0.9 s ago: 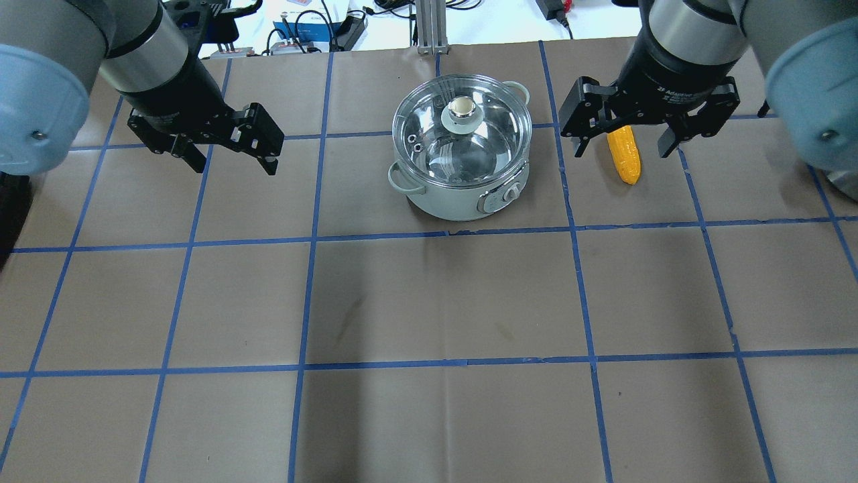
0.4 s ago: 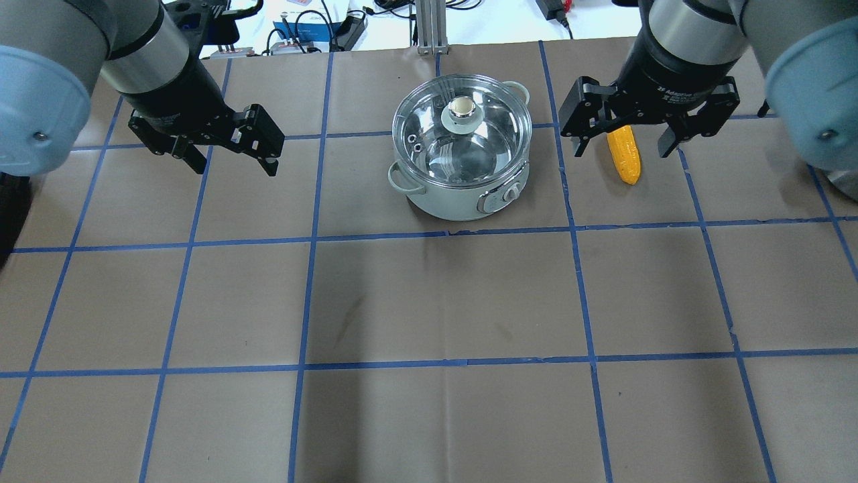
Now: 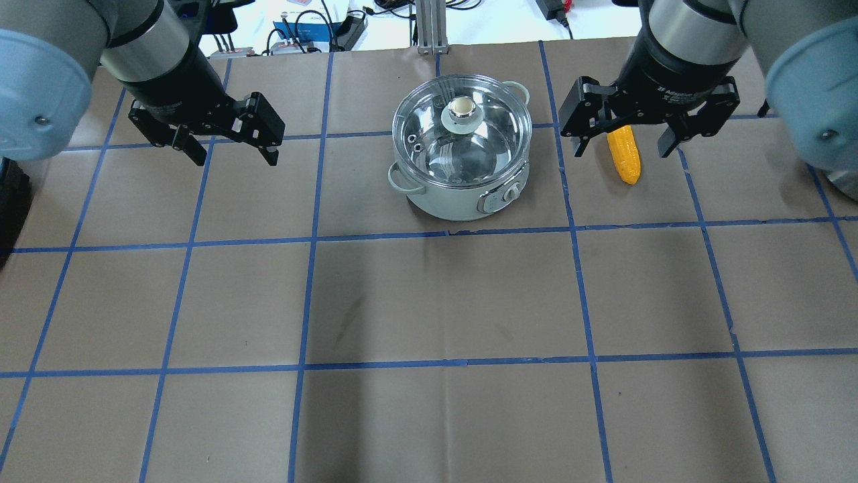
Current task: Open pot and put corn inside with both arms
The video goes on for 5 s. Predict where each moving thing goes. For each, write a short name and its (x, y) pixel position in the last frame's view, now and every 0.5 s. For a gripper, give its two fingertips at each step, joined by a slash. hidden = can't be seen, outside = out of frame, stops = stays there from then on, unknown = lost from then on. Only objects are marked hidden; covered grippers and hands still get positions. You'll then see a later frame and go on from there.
glass pot lid: (461, 129) (461, 129) (461, 129) (461, 129) (461, 129) (461, 129) (463, 128) (465, 122) (424, 89) (340, 93) (294, 127)
robot's left gripper: (207, 161)/(273, 160) (232, 140)/(297, 137) (327, 110)/(390, 106) (402, 114)/(458, 105) (419, 107)/(473, 97) (437, 115)/(488, 105) (449, 119)/(483, 113) (452, 106)/(479, 101) (400, 73)/(429, 69) (299, 85)/(326, 84) (237, 133)/(261, 131)
robot's right gripper: (581, 148)/(658, 149) (581, 148)/(659, 149) (581, 148)/(658, 149) (580, 148)/(658, 149) (580, 149)/(657, 150) (580, 149)/(657, 150) (580, 149)/(657, 150) (580, 150)/(657, 150) (586, 129)/(650, 129) (597, 112)/(646, 108) (603, 134)/(645, 130)

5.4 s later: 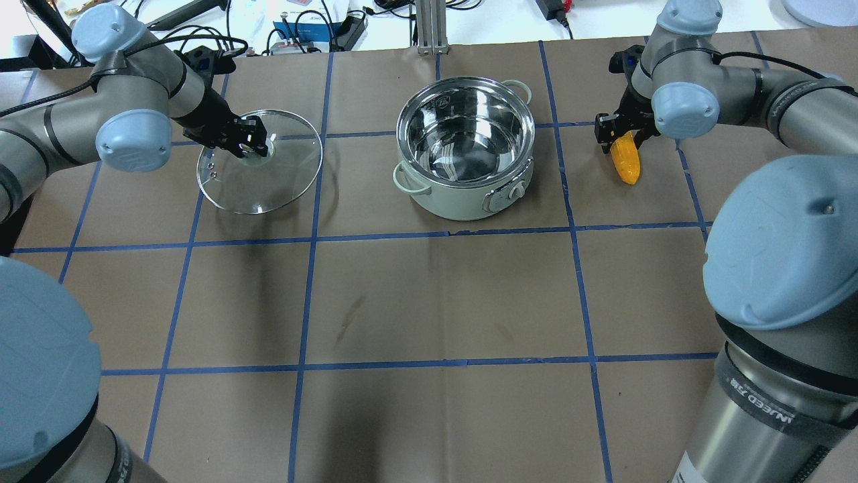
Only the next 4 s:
glass pot lid: (260, 161) (262, 167) (266, 174) stops
yellow corn cob: (623, 153) (628, 144) (559, 128) (472, 121) (456, 138) (454, 150) stops
robot's left gripper: (242, 152)/(264, 151) (245, 159)/(267, 159) (217, 151)/(261, 150) (200, 142)/(255, 139) (212, 141)/(274, 144) (210, 141)/(273, 144) (208, 141)/(271, 145) (188, 146)/(253, 150) (183, 149)/(248, 153)
robot's right gripper: (608, 145)/(639, 141) (620, 124)/(640, 123) (540, 98)/(562, 97) (454, 105)/(475, 102) (445, 135)/(464, 132) (446, 141)/(466, 137) (441, 103)/(489, 94) (531, 88)/(592, 81) (568, 139)/(634, 133)

